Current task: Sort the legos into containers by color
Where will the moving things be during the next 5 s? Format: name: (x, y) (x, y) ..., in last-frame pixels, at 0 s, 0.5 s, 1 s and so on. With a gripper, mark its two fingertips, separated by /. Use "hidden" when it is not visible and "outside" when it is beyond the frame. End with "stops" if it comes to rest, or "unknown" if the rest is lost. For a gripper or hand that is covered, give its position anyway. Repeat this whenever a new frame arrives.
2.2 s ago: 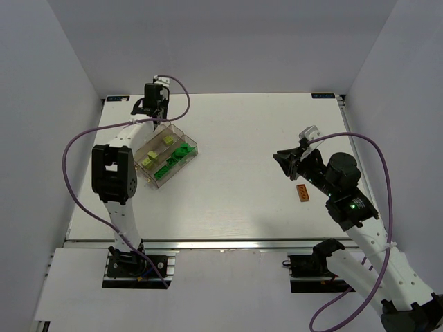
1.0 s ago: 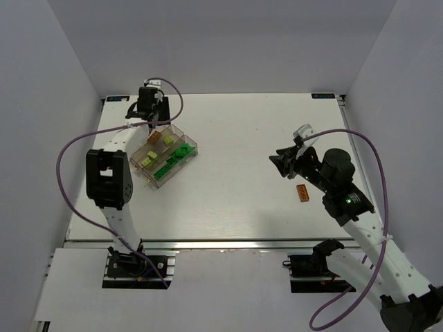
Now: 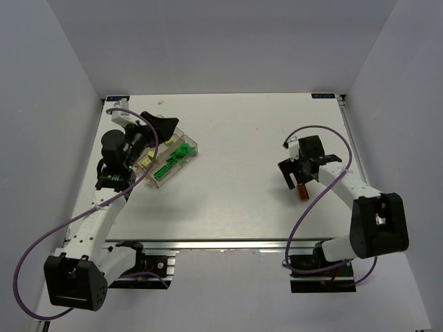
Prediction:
orange lego brick: (302, 192) (302, 192) (302, 192) (292, 185) (275, 175) (253, 170) (249, 171) (248, 171) (245, 174) (242, 176) hidden
robot's left gripper: (162, 124)/(177, 119) (164, 125)/(178, 120) (164, 123)/(178, 119) (168, 124)/(181, 121) (201, 141)/(213, 140) (215, 153)/(226, 152) (223, 159)/(232, 158) (225, 159)/(234, 158) (230, 166)/(239, 165) (235, 171)/(244, 171) (240, 179)/(246, 179)
robot's right gripper: (289, 184)/(307, 175) (291, 193)/(308, 186) (295, 196)/(309, 191) (298, 194)/(305, 191) (275, 178)/(279, 173) (251, 174)/(255, 167) (247, 178)/(251, 171) (248, 177)/(251, 170) (242, 182)/(246, 175) stops

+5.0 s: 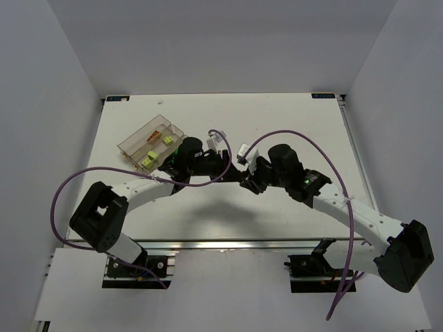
robot's left gripper: (241, 179)/(246, 179) (244, 180)/(245, 180) (222, 162)/(225, 162) (168, 118)/(172, 118) (143, 122)/(146, 122) (140, 127)/(143, 127) (139, 126)/(153, 124) (158, 128)/(176, 122) (169, 126)/(183, 126) (173, 128)/(186, 128) (174, 129)/(187, 128)
robot's right gripper: (240, 184)/(243, 176) (240, 185)/(244, 176) (240, 186)/(248, 171) (245, 180)/(245, 180) (245, 181)/(245, 181) (245, 181)/(245, 181) (245, 181)/(245, 181) (241, 188)/(253, 169) (249, 165)/(267, 148) stops

